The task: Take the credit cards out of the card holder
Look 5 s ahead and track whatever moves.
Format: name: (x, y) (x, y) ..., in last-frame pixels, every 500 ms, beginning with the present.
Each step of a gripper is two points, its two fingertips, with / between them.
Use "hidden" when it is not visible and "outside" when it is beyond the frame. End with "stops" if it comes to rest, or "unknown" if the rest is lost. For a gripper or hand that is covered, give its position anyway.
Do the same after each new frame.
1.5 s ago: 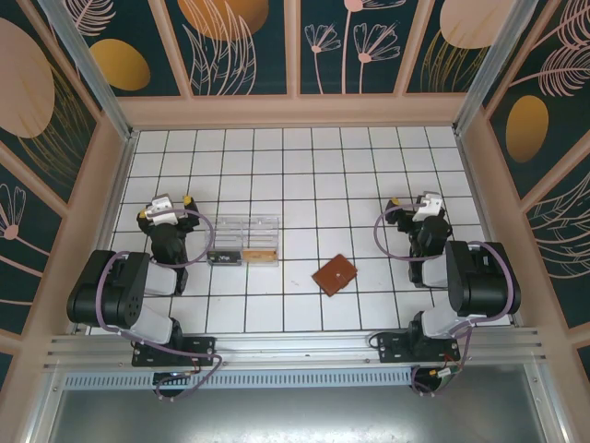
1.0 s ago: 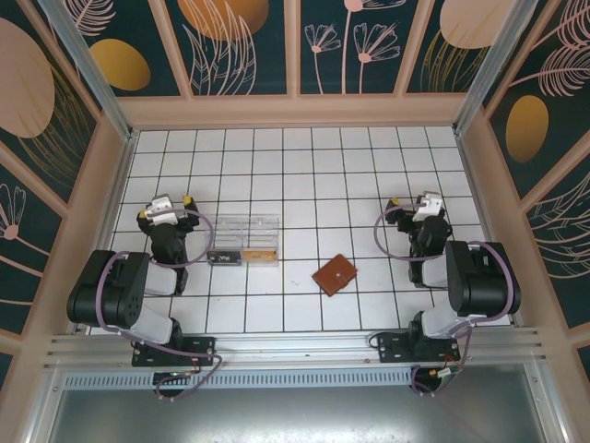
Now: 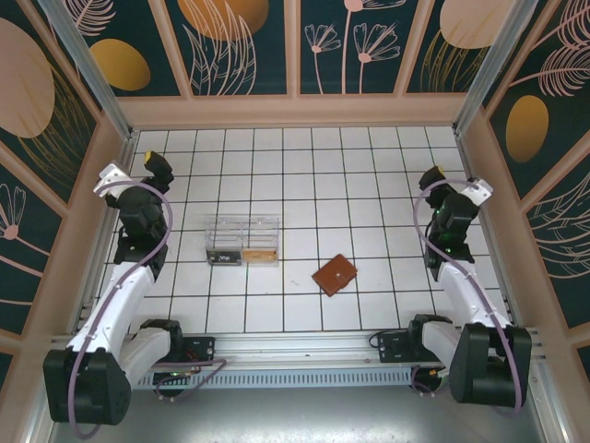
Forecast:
robot's left gripper: (119, 180)/(145, 155) (198, 195)/(224, 180) (204, 199)/(230, 186) (219, 212)/(239, 203) (250, 233)/(273, 224) (245, 231)/(269, 221) (245, 232)/(269, 221) (255, 235)/(273, 227) (301, 255)/(301, 254) (319, 262)/(320, 262) (321, 262)/(322, 262)
robot's right gripper: (439, 170)/(465, 191) (363, 203)/(391, 217) (321, 271)/(351, 280) (318, 261)/(346, 270) (317, 249)/(340, 248) (324, 265)/(338, 263) (324, 266)/(335, 264) (329, 263)/(329, 263) (330, 265)/(330, 265) (329, 264)/(330, 264) (334, 263)/(334, 263)

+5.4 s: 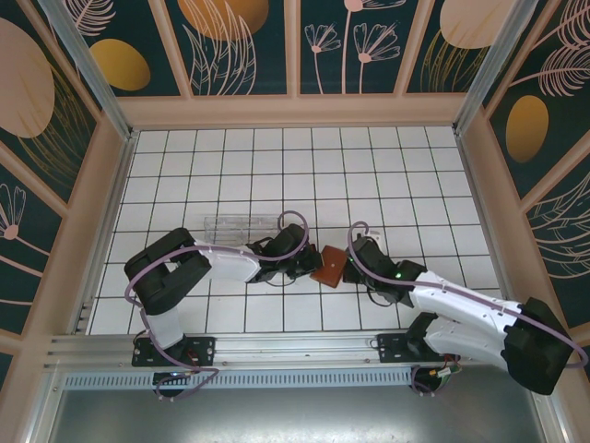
robot's left gripper: (321, 261)/(321, 261) (309, 242)/(319, 239) (301, 234)/(310, 231) (301, 234)/(309, 232) (302, 235)/(310, 233) (315, 249)/(325, 247) (320, 242)/(329, 241) (328, 245)/(333, 245) (321, 246)/(328, 245) (320, 255)/(324, 255) (321, 255)/(325, 255)
robot's right gripper: (350, 263)/(351, 263) (344, 252)/(345, 252) (343, 246)/(343, 246) (337, 239)/(338, 239) (347, 240)/(347, 240) (372, 258)/(372, 258) (372, 256)/(373, 257) (357, 239)/(368, 242) (349, 252)/(354, 253) (349, 257)/(354, 258) (341, 254)/(345, 256)

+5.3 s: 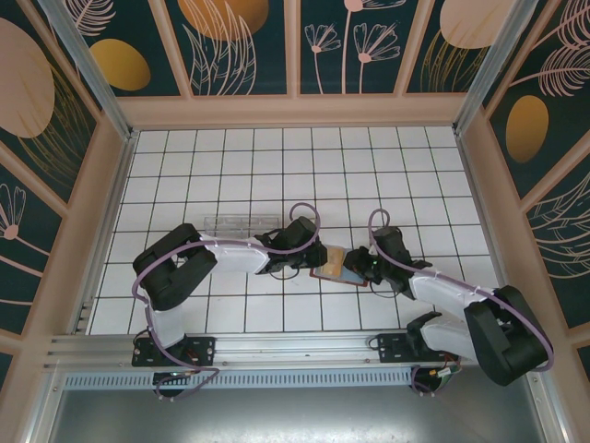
orange credit card: (333, 261) (333, 261) (332, 261) (334, 261) (340, 260) (347, 260) (347, 250) (342, 234) (328, 221) (327, 220) (324, 221)
robot's left gripper: (321, 255)/(325, 255) (321, 256)/(325, 255) (321, 256)/(325, 255) (321, 256)/(325, 255) (321, 256)/(324, 255) (322, 255)/(323, 255) (317, 253)/(327, 252) (297, 218)/(310, 216) (309, 218)/(317, 218) (319, 221)/(322, 221) (318, 221)/(318, 221)
robot's right gripper: (344, 260)/(348, 263) (340, 260)/(344, 263) (338, 256)/(342, 259) (339, 260)/(343, 263) (341, 262)/(341, 262) (350, 263)/(350, 263) (361, 252)/(362, 252) (350, 233)/(351, 234) (340, 221)/(340, 221) (339, 219)/(339, 219) (339, 220)/(344, 219)

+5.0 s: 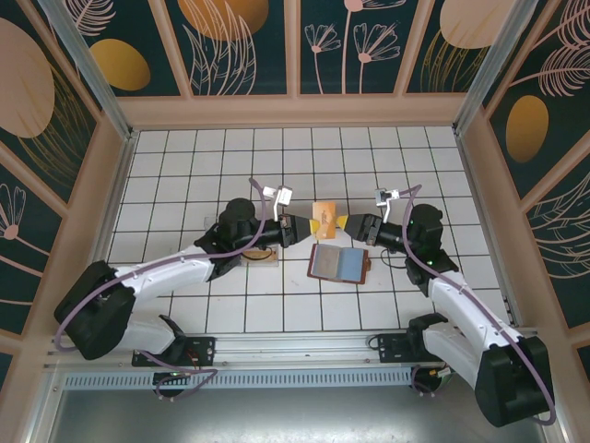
robot's left gripper: (317, 221)/(318, 221) (269, 226)/(269, 226) (249, 231)/(250, 231) (246, 248)/(247, 249) (244, 258)/(244, 259) (250, 260)/(250, 261) (255, 258)/(255, 259) (255, 257)/(255, 257) (256, 252)/(257, 256) (255, 248)/(256, 256) (254, 243)/(255, 251)
robot's right gripper: (339, 220)/(345, 219) (331, 220)/(350, 218) (337, 217)/(360, 215) (345, 215)/(370, 213) (346, 218)/(371, 216) (345, 219)/(371, 217) (345, 222)/(370, 220) stops

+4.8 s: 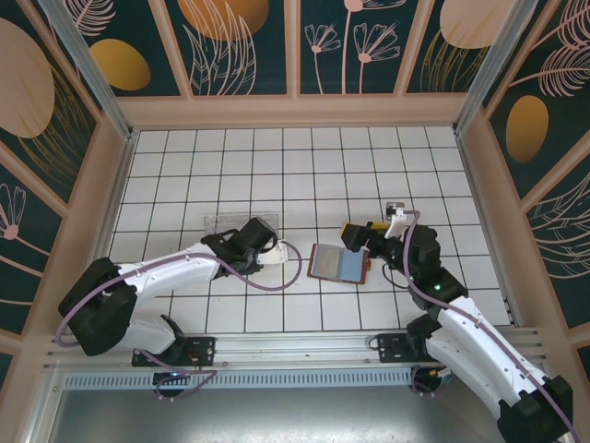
robot's left gripper: (254, 245)/(255, 252) (254, 242)/(255, 249) (264, 222)/(274, 239) (291, 219)/(301, 223) (308, 247)/(320, 247) (313, 257)/(323, 256) (320, 258)/(329, 257) (316, 258)/(326, 257) (322, 258)/(332, 258) (326, 262)/(337, 261) (320, 261)/(332, 260)
robot's right gripper: (344, 225)/(367, 222) (344, 226)/(367, 223) (341, 228)/(364, 226) (335, 236)/(341, 237) (345, 253)/(345, 253) (350, 259)/(351, 259) (351, 260)/(352, 260) (352, 261)/(352, 261) (351, 261)/(352, 261) (352, 261)/(353, 261) (372, 266)/(372, 266)

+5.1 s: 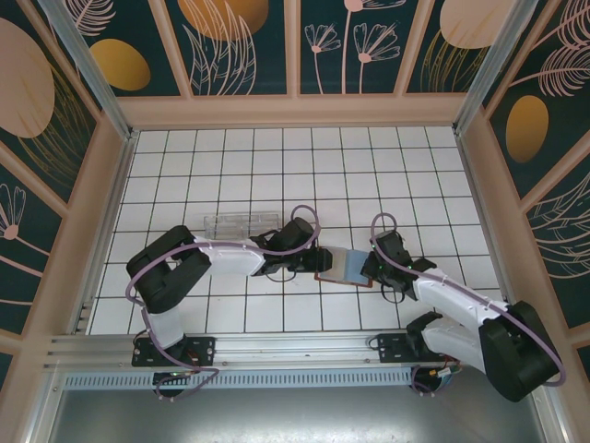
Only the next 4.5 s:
robot's left gripper: (319, 262)/(331, 261) (320, 263)/(332, 262) (323, 256)/(334, 256) (320, 260)/(332, 260) (323, 261)/(335, 261) (326, 261)/(339, 261) (329, 262)/(344, 262) (330, 261)/(353, 261) (330, 250)/(335, 250) (331, 260)/(332, 260)
robot's right gripper: (371, 266)/(371, 266) (369, 264)/(369, 264) (368, 263)/(369, 264) (368, 263)/(369, 264) (368, 263)/(369, 264) (368, 263)/(369, 264) (369, 263)/(369, 263) (369, 264)/(370, 264) (365, 249)/(367, 249) (345, 260)/(348, 261)

